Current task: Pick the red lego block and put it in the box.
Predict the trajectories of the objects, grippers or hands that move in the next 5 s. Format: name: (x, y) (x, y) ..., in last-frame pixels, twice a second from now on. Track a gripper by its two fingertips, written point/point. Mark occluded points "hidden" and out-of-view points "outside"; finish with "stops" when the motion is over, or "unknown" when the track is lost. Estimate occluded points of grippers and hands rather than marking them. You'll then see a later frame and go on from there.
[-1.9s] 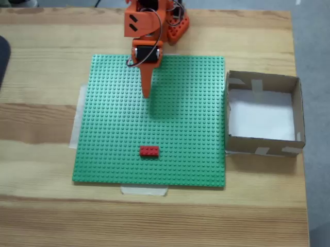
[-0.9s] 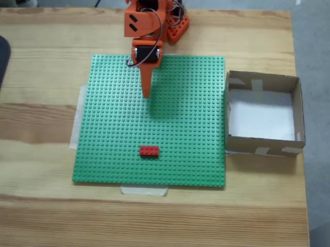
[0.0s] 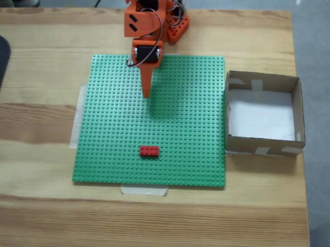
orange gripper: (146, 97)/(146, 95) (146, 97)/(146, 95) (146, 97)/(147, 95) (147, 95)/(147, 93) (143, 91)/(143, 89) (137, 104)/(137, 100) (133, 120)/(134, 113) (135, 132)/(136, 122) (138, 145)/(140, 131) (142, 158)/(143, 140) (145, 162)/(146, 144)

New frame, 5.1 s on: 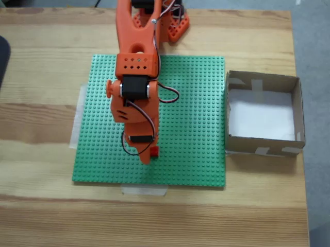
red lego block: (149, 151) (149, 151) (149, 151) (149, 151) (149, 150) (149, 147) (167, 129) (198, 111) (229, 102) (261, 93) (271, 93)
orange gripper: (146, 163)/(146, 145) (146, 164)/(146, 146) (146, 162)/(146, 147) (146, 158)/(147, 147) (146, 157)/(146, 147) (145, 154)/(146, 143) (163, 136)/(162, 125) (196, 117)/(193, 107) (231, 108)/(225, 99) (266, 99)/(258, 91) (276, 98)/(267, 90)

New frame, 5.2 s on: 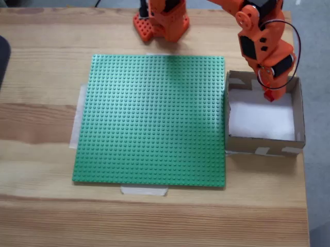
red lego block: (272, 93) (283, 129) (288, 134) stops
orange gripper: (277, 98)/(268, 91) (278, 98)/(266, 90) (262, 89)/(252, 83) (225, 80)/(220, 75) (183, 79)/(182, 76) (154, 84)/(154, 81) (144, 94)/(144, 92) (149, 97)/(149, 95) stops

